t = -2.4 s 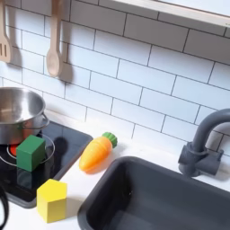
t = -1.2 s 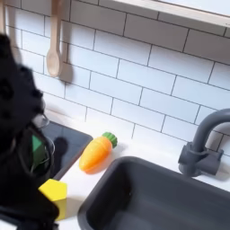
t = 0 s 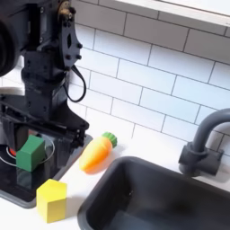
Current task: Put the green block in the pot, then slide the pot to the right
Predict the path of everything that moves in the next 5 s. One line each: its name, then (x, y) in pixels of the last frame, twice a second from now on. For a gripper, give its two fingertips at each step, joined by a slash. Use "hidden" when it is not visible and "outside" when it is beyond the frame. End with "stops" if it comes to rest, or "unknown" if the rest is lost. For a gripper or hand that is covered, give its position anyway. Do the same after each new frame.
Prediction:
green block: (31, 153) (31, 153) (31, 153) (31, 153) (31, 153) (31, 153) (31, 153) (31, 153) (31, 153) (31, 154) (36, 156)
black robot gripper: (17, 151)/(61, 167) (14, 137)/(54, 152) (13, 128)/(49, 141) (17, 131)/(51, 145) (19, 135)/(52, 148) (18, 141)/(50, 155) (14, 148)/(47, 162) (13, 153)/(46, 168) (15, 156)/(47, 171) (17, 157)/(49, 172) (26, 158)/(48, 166)

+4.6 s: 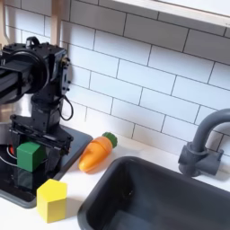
green block: (32, 154) (36, 156) (34, 148) (29, 124) (24, 101) (18, 87) (10, 80) (8, 104) (11, 124) stops
black robot gripper: (17, 157)/(49, 172) (25, 159)/(48, 167) (23, 151)/(47, 160) (19, 128)/(43, 136) (14, 104)/(39, 112) (7, 91)/(32, 98) (0, 84)/(23, 91) (0, 85)/(22, 95) (0, 88)/(22, 100) (0, 102)/(29, 114) (0, 111)/(29, 122)

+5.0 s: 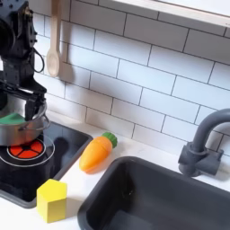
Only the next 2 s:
green block: (12, 125) (17, 129) (24, 136) (31, 143) (38, 150)
steel pot: (10, 117) (16, 122) (24, 128) (31, 135) (38, 142)
black robot gripper: (0, 111)/(29, 122) (4, 121)/(34, 133) (10, 130)/(40, 141) (18, 136)/(48, 148) (25, 143)/(55, 156)

